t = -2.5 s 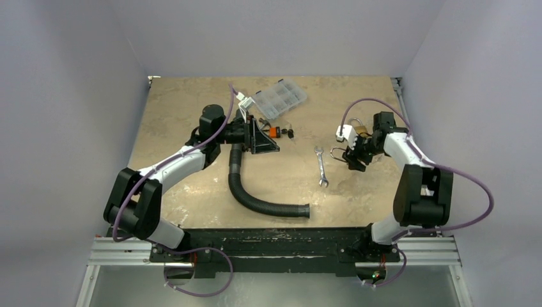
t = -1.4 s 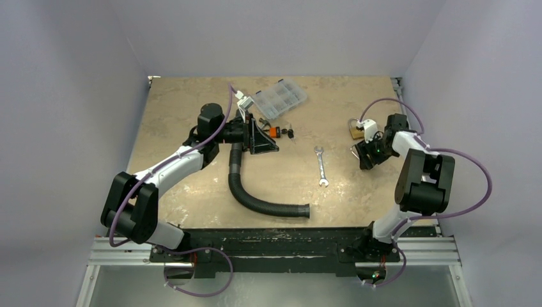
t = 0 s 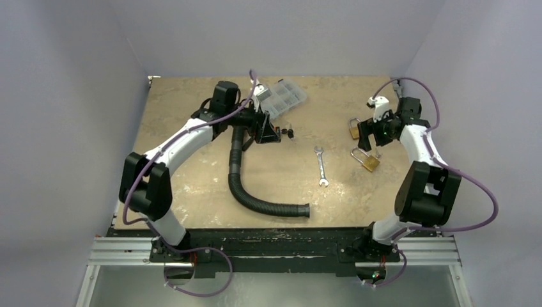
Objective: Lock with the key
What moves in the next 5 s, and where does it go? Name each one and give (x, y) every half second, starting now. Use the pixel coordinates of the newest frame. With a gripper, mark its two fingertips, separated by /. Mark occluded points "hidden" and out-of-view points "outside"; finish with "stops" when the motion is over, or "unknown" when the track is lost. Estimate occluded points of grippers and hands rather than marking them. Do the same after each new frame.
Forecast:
black-headed keys: (288, 132) (288, 132) (288, 132) (287, 138) (285, 150) hidden hidden hidden hidden hidden hidden
robot's left gripper: (274, 128)/(281, 139) (271, 123)/(276, 138) (274, 125)/(276, 139) (278, 139)/(278, 148) (274, 154)/(274, 163) (281, 143)/(279, 154) (288, 150)/(284, 161) (291, 156)/(288, 167) (294, 156)/(291, 168) (295, 154)/(292, 166) (274, 127)/(277, 150)
robot's right gripper: (359, 145)/(378, 137) (351, 139)/(369, 131) (345, 140)/(362, 133) (342, 139)/(359, 133) (338, 138)/(354, 131) (320, 141)/(333, 134) (301, 149)/(308, 141) (298, 157)/(301, 151) (294, 162)/(295, 159) stops

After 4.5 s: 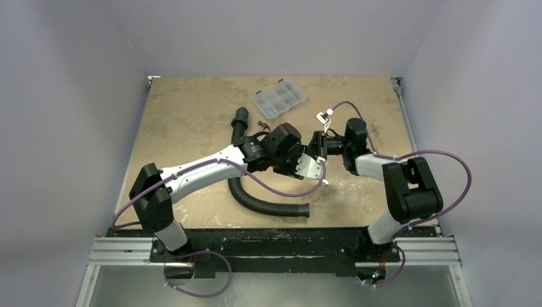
robot's left gripper: (295, 154)/(292, 166) (274, 128)/(277, 151) (269, 142)/(271, 158) (272, 147)/(273, 159) (278, 158)/(279, 165) (279, 162)/(279, 163) (279, 165)/(279, 166) (280, 165)/(280, 166) (281, 160)/(281, 162) stops
robot's right gripper: (294, 161)/(294, 161) (294, 161)/(294, 160) (297, 160)/(296, 159) (298, 160)/(296, 158) (294, 163)/(294, 160) (296, 166)/(296, 162) (297, 168)/(297, 153) (293, 173)/(293, 157) (290, 176)/(290, 164) (290, 171)/(289, 165) (289, 171)/(289, 166)

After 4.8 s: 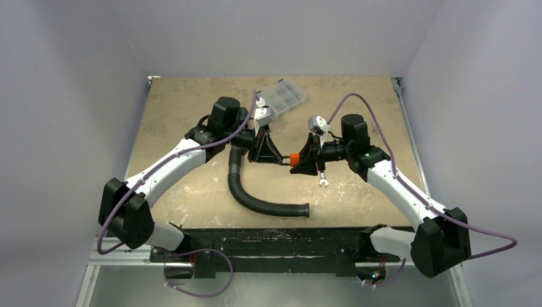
orange padlock: (291, 159) (291, 161) (290, 163) (290, 164) (290, 165) (287, 156) (282, 155) stops
black-headed keys: hidden hidden hidden hidden hidden hidden (302, 165) (299, 164) (297, 163) (313, 167) (344, 173)
robot's left gripper: (283, 161)/(283, 162) (285, 161)/(285, 162) (286, 163)/(286, 164) (287, 164)/(287, 165) (287, 164)/(287, 165) (281, 155)/(281, 156) (276, 154)/(276, 155) stops
robot's right gripper: (290, 171)/(289, 165) (287, 173)/(287, 168) (287, 175)/(287, 171) (286, 178)/(286, 174) (285, 178)/(285, 174) (286, 168)/(286, 163) (294, 162)/(295, 150) (299, 161)/(299, 154) (299, 156)/(299, 155) (315, 154)/(315, 153) (357, 157)/(357, 156)

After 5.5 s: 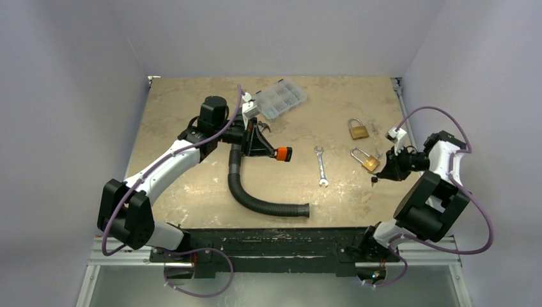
orange padlock: (280, 153) (282, 157) (285, 160) (287, 161) (288, 161) (289, 162) hidden hidden (327, 161) hidden hidden
robot's left gripper: (274, 152)/(274, 153) (275, 152)/(275, 153) (281, 160)/(281, 160) (286, 161)/(286, 161) (288, 160)/(288, 161) (289, 162)/(289, 162) (289, 162)/(289, 163) (288, 162)/(290, 164) (282, 156)/(290, 162) stops
robot's right gripper: (379, 175)/(380, 175) (384, 184)/(389, 180) (376, 172)/(392, 157) (324, 164)/(334, 140) (300, 172)/(305, 146) (290, 176)/(293, 153) (293, 172)/(296, 153) (293, 170)/(296, 156) (334, 171)/(339, 159) (361, 187)/(366, 177) (366, 188)/(371, 178)

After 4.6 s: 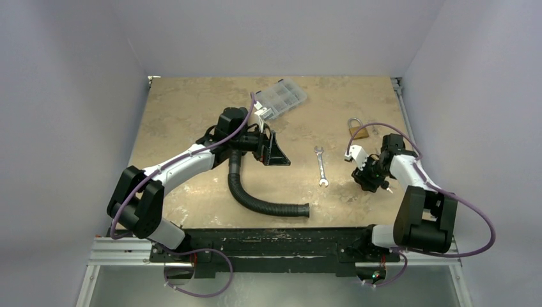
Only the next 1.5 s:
robot's left gripper: (281, 155)/(290, 162) (281, 155)/(290, 162) (279, 156)/(289, 164) (262, 128)/(274, 138)
robot's right gripper: (363, 188)/(368, 178) (366, 190)/(371, 178) (365, 187)/(374, 168) (349, 154)/(363, 138)

